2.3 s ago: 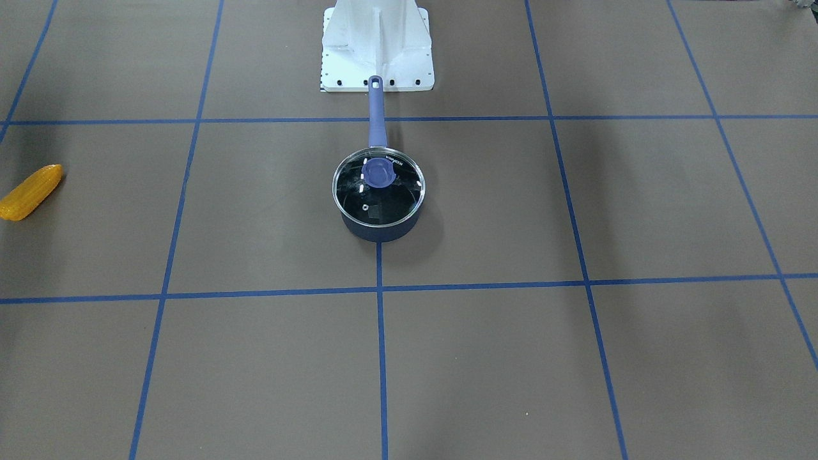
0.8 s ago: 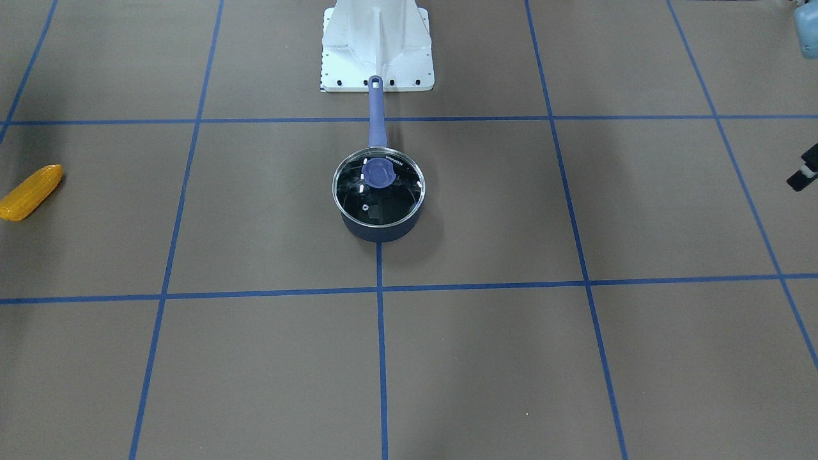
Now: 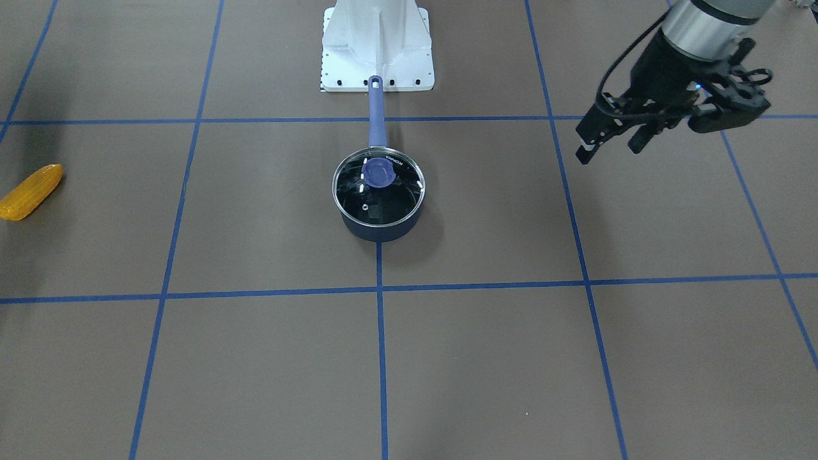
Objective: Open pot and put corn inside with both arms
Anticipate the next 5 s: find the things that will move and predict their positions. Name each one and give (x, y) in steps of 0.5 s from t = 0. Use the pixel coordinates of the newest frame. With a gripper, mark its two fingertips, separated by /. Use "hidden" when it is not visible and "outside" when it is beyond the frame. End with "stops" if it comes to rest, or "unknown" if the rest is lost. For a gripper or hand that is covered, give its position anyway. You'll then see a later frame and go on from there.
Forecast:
robot's left gripper: (634, 153)/(586, 161) (541, 134)/(492, 142) (488, 138)/(438, 146) (453, 150)/(403, 158) (425, 162)/(376, 169) (406, 172)/(359, 178) (407, 175)/(361, 181) (405, 177)/(362, 184) (403, 179)/(366, 184) (399, 180)/(369, 184) (396, 168)/(365, 171)
robot's right gripper: outside (3, 205)/outside (12, 202)/outside (28, 201)/outside stops

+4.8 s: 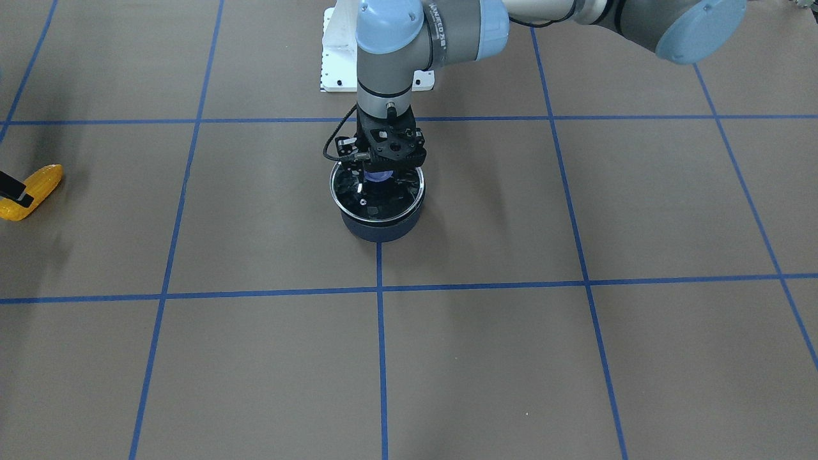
glass lid with blue knob: (377, 183) (425, 177) (473, 171) (521, 173) (569, 176) (585, 186) (601, 195) (613, 202) (621, 207) (633, 210) (645, 213)
yellow corn cob: (29, 192) (29, 192) (29, 192) (36, 189) (43, 187) (43, 186) (43, 186) (46, 186) (50, 187) (61, 191) (73, 196)
robot's left gripper: (395, 174)/(365, 177) (417, 160)/(385, 161) (486, 162)/(453, 161) (554, 166)/(522, 164) (591, 173)/(559, 169) (611, 179)/(580, 175) (626, 192)/(596, 188) (630, 200)/(600, 195) (639, 205)/(609, 200) (655, 212)/(625, 207) (670, 218)/(642, 212)
robot's right gripper: (28, 203)/outside (30, 211)/outside (37, 210)/outside (50, 207)/(11, 198) (53, 205)/(13, 196) (54, 203)/(18, 196) (53, 201)/(20, 195) (51, 201)/(26, 197) (53, 202)/(33, 198) (60, 202)/(41, 198) (78, 215)/(57, 210)

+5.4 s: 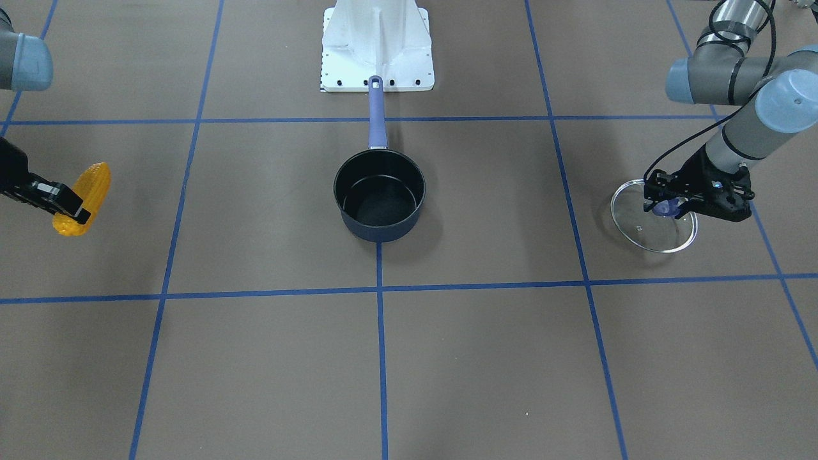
yellow corn cob: (82, 199) (104, 196) (126, 192) (181, 182) (260, 167) (302, 169) (343, 172) (373, 178) (378, 193) (381, 202) (381, 202)
robot's left gripper: (677, 215)/(649, 208) (680, 217)/(652, 210) (680, 218)/(651, 211) (690, 218)/(656, 210) (739, 211)/(697, 200) (796, 207)/(751, 192) outside/(773, 187) outside/(781, 184) outside/(787, 183) outside/(793, 182) outside
robot's right gripper: (92, 220)/(71, 215) (100, 219)/(79, 214) (122, 215)/(101, 209) (185, 206)/(165, 198) (263, 187)/(243, 180) (334, 167)/(314, 160) (368, 179)/(347, 173) (382, 197)/(361, 190) (388, 203)/(366, 197) (380, 217)/(335, 208) (224, 265)/(168, 264)

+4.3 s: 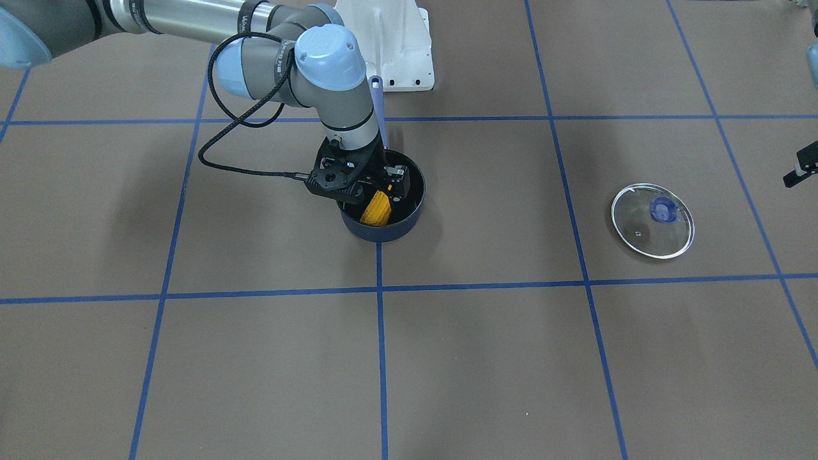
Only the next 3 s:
robot's left gripper: outside/(789, 183) outside/(813, 176) outside outside outside outside outside
robot's right gripper: (393, 206)/(357, 197) (303, 246)/(251, 241) (115, 282)/(55, 287) outside outside outside outside

